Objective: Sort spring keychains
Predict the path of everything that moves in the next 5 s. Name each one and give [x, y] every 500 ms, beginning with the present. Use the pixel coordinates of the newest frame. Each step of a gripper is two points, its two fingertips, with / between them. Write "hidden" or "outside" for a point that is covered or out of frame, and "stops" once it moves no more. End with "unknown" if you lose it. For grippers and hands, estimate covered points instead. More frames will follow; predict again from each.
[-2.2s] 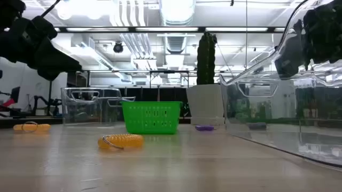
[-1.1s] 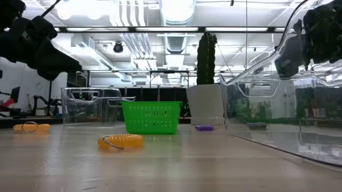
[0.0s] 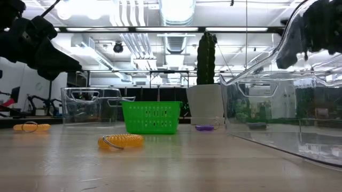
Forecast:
robot's left gripper: [78, 70]/[76, 67] [79, 67]/[78, 64] [81, 61]/[80, 57] stops
robot's right gripper: [281, 18]/[276, 23] outside [256, 26]/[257, 28] [246, 44]/[248, 46] [255, 71]/[261, 71] [256, 98]/[263, 97] [253, 114]/[259, 112] [249, 120]/[255, 118] [248, 126]/[254, 125] [249, 128]/[254, 127] [249, 128]/[253, 127]

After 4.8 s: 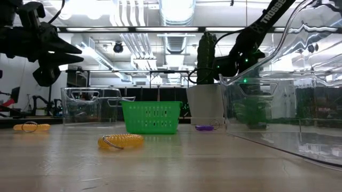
purple spring keychain: [256, 126] [256, 125] [250, 97] hidden hidden hidden [184, 35] [165, 59] [162, 88] [161, 104] [157, 118]
robot's right gripper: [249, 128]/[254, 127] [250, 127]/[251, 126] [237, 96]/[237, 96] outside outside outside [185, 26]/[185, 26] [155, 53]/[155, 53] [156, 88]/[156, 88] [157, 90]/[158, 91] [171, 81]/[172, 84]

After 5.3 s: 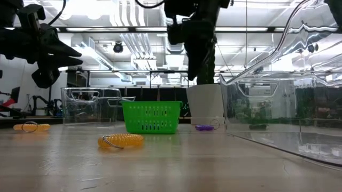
robot's right gripper: [192, 80]/[192, 81] [207, 100]/[208, 101] [205, 113]/[208, 114] [201, 117]/[205, 118] [201, 123]/[206, 123] [200, 128]/[206, 128] [199, 126]/[205, 126] [198, 125]/[204, 126] [197, 125]/[203, 126] [197, 124]/[202, 125] [202, 124]/[205, 124]

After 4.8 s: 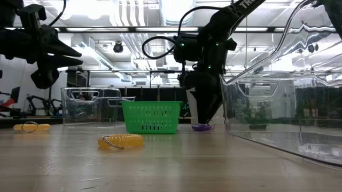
purple spring keychain: [203, 127] [203, 127] [205, 127] [205, 123] hidden hidden hidden hidden [171, 23] [163, 79] [158, 113]
robot's right gripper: [201, 123]/[205, 124] [202, 125]/[206, 126] [204, 131]/[208, 130] [204, 126]/[205, 126] [192, 72]/[192, 72] outside outside outside [167, 24]/[167, 25] [152, 85]/[153, 85] [152, 105]/[152, 105]

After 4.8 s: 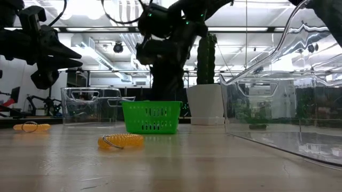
purple spring keychain: [158, 113] [158, 114] [159, 122] [159, 123] stops
robot's right gripper: [151, 105]/[152, 105] [153, 105]/[153, 105] [156, 109]/[156, 109] [157, 101]/[159, 102] [203, 53]/[204, 55] [280, 30]/[281, 33] outside outside outside outside outside

